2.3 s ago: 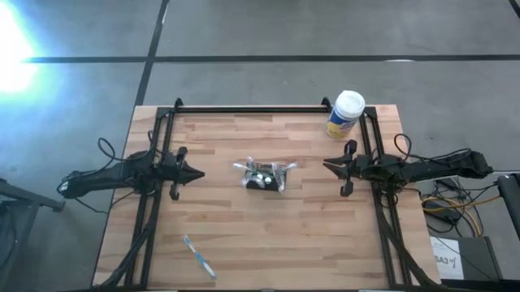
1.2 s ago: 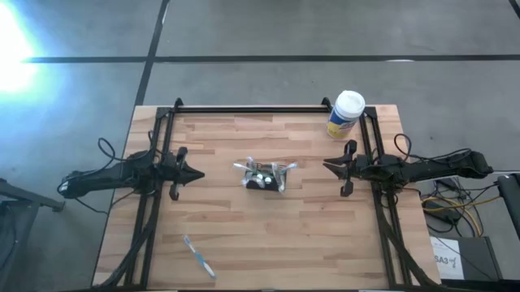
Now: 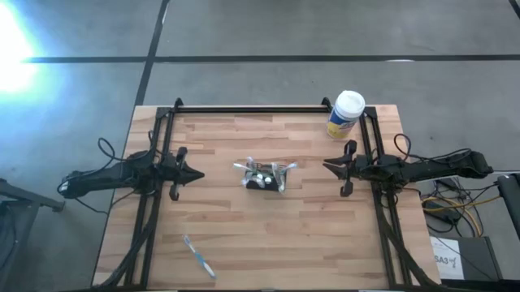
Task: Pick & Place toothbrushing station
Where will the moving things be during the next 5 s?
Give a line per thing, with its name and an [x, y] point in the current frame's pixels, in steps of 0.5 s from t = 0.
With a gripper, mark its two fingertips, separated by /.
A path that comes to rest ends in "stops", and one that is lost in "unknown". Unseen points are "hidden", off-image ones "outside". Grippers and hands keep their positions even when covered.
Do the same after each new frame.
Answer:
blue and white toothbrush: [199, 256] [199, 256] [199, 256] [199, 256] [199, 256] [199, 256] [199, 256] [200, 255] [201, 254] [205, 252] [213, 246]
robot's left gripper: [203, 175]/[203, 176] [200, 179]/[200, 179] [202, 200]/[201, 201] [204, 207]/[201, 219] [199, 234]/[193, 247] [198, 248]/[191, 262] [197, 244]/[190, 257] [196, 245]/[192, 254] [194, 251]/[194, 252] [195, 247]/[195, 248] [207, 239]/[206, 239]

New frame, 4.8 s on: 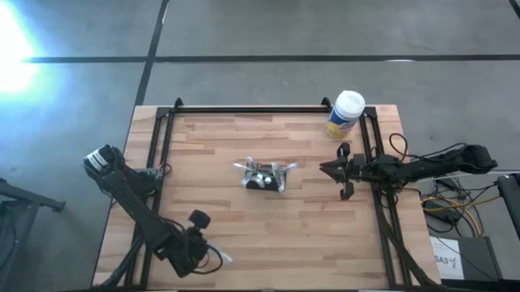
blue and white toothbrush: [210, 248] [216, 243] [228, 240] [233, 236] [246, 213] [251, 184] stops
robot's left gripper: [203, 244]/[203, 244] [208, 237]/[208, 237] [221, 231]/[221, 231] [225, 224]/[225, 224] [233, 206]/[233, 206] [238, 173]/[238, 173] [239, 166]/[239, 166] [238, 171]/[238, 171] stops
robot's right gripper: [320, 167]/[320, 165] [317, 172]/[317, 170] [313, 174]/[312, 171] [298, 176]/[298, 170] [286, 185]/[285, 178] [281, 185]/[280, 173] [277, 191]/[275, 174] [293, 180]/[290, 163] [294, 176]/[291, 159] [293, 177]/[290, 161] [277, 196]/[275, 178]

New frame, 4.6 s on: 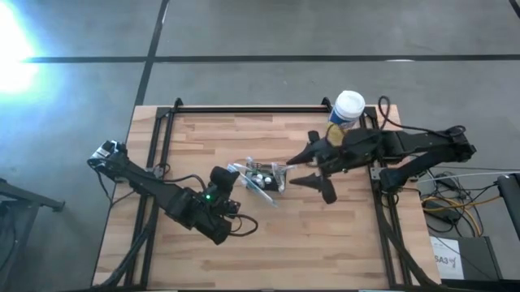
blue and white toothbrush: [253, 185] [251, 181] [250, 177] [249, 173] [249, 175] [249, 176] [249, 175] [248, 174] [248, 169] stops
robot's left gripper: [238, 171]/[238, 171] [237, 171]/[237, 171] [235, 167]/[235, 167] [236, 165]/[236, 165] [236, 166]/[236, 166] [237, 166]/[237, 166] [235, 163]/[235, 164] stops
robot's right gripper: [292, 181]/[289, 164] [273, 194]/[272, 177] [265, 198]/[265, 180] [254, 187]/[256, 172] [253, 181]/[253, 177] [253, 179]/[253, 179] [256, 180]/[256, 180] [255, 183]/[255, 181] [253, 177]/[255, 163] [250, 179]/[250, 166] [248, 171]/[248, 170]

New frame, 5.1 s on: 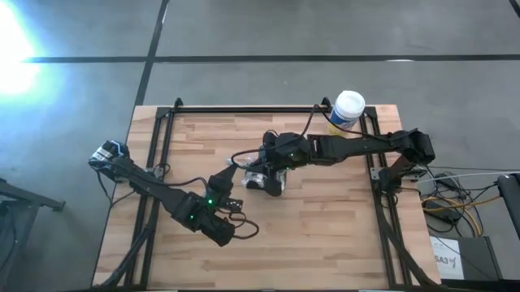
blue and white toothbrush: [250, 168] [256, 164] [288, 163] [336, 175] [341, 178] [341, 174] [340, 169] [332, 166] [313, 166] [300, 169] [290, 174]
robot's left gripper: [235, 162]/[235, 162] [235, 167]/[234, 169] [212, 182]/[217, 191] [207, 198]/[207, 199] [210, 199]/[210, 199] [213, 196]/[212, 197] [213, 192]/[213, 192] [216, 192]/[216, 193] [216, 192]/[216, 193] [242, 181]/[242, 186] [269, 165]/[271, 185]
robot's right gripper: [248, 171]/[248, 170] [252, 170]/[252, 170] [283, 162]/[283, 162] [315, 173]/[315, 173] [325, 178]/[325, 178] [331, 177]/[331, 177] [335, 166]/[335, 166] [322, 164]/[322, 164] [304, 168]/[304, 167] [291, 167]/[291, 167] [286, 179]/[286, 178]

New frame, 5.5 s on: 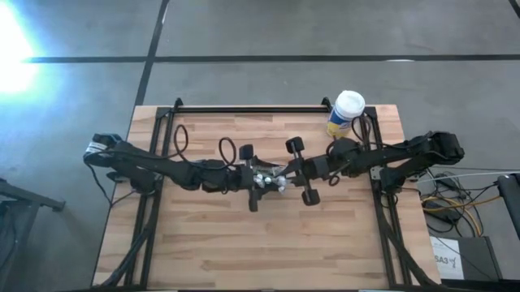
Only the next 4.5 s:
blue and white toothbrush: [280, 179] [280, 179] [279, 177] [279, 175] [279, 172] [294, 172] [308, 172] [307, 172] [297, 171] [286, 170]
robot's left gripper: [277, 161]/[280, 181] [279, 176]/[279, 177] [278, 173]/[278, 174] [278, 169]/[278, 170] [278, 171]/[278, 174] [252, 164]/[253, 182] [215, 176]/[215, 177] [207, 176]/[207, 177] stops
robot's right gripper: [276, 179]/[276, 178] [276, 180]/[275, 179] [281, 183]/[277, 173] [278, 181]/[275, 171] [276, 175]/[275, 175] [292, 174]/[292, 173] [312, 171]/[312, 170] [298, 164]/[298, 163] [283, 160]/[283, 160] [278, 164]/[278, 164]

